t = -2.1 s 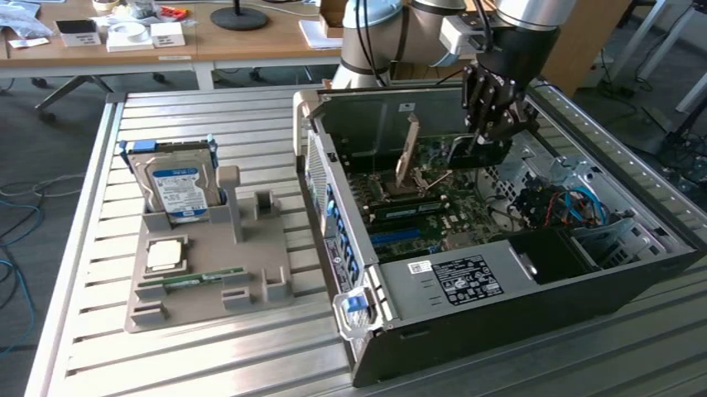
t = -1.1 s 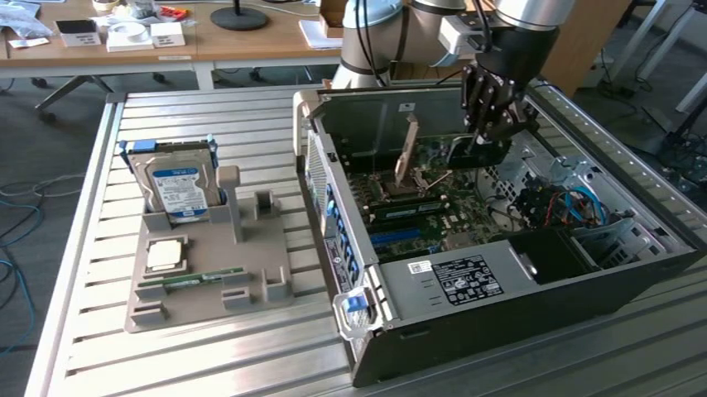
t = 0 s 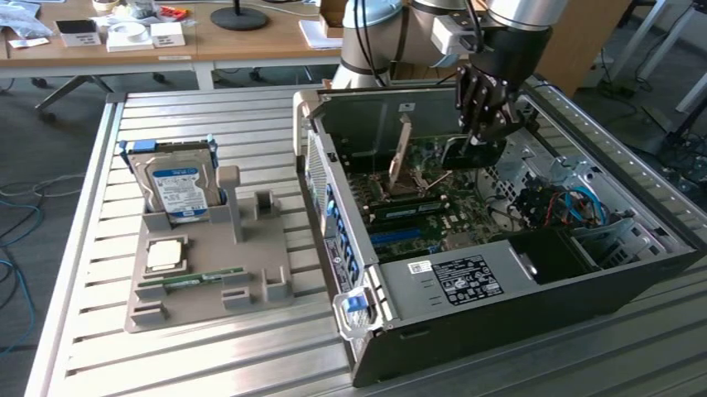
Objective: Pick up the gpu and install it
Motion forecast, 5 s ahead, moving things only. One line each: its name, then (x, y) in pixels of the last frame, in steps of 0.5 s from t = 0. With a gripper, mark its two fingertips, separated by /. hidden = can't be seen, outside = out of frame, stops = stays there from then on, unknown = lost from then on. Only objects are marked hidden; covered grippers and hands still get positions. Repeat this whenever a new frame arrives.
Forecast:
graphics card with metal bracket: (449, 153) (450, 156) (451, 158) (451, 158) (451, 159) (451, 159) (450, 159) (449, 160) (447, 161) (445, 164) (444, 168)
gripper: (462, 146)/(467, 154) (464, 149)/(469, 157) (465, 151)/(470, 159) (465, 151)/(470, 159) (464, 152)/(470, 160) (464, 152)/(469, 160) (464, 152)/(469, 160) (462, 152)/(468, 161) (461, 154)/(466, 162) (459, 158)/(464, 166) (458, 161)/(463, 169)

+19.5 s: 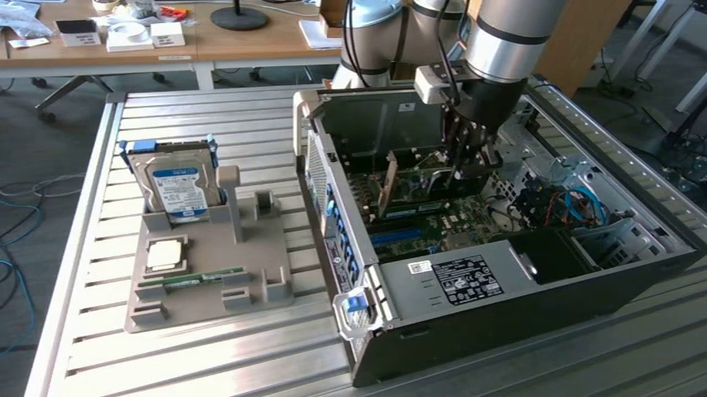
graphics card with metal bracket: (431, 185) (429, 186) (427, 187) (427, 189) (426, 191) (426, 193) (425, 195) (423, 196) (421, 197) stops
gripper: (447, 178)/(451, 186) (444, 178)/(449, 186) (444, 180)/(449, 188) (444, 182)/(449, 190) (443, 184)/(448, 193) (444, 186)/(448, 195) (441, 188)/(446, 197) (437, 191)/(442, 199) stops

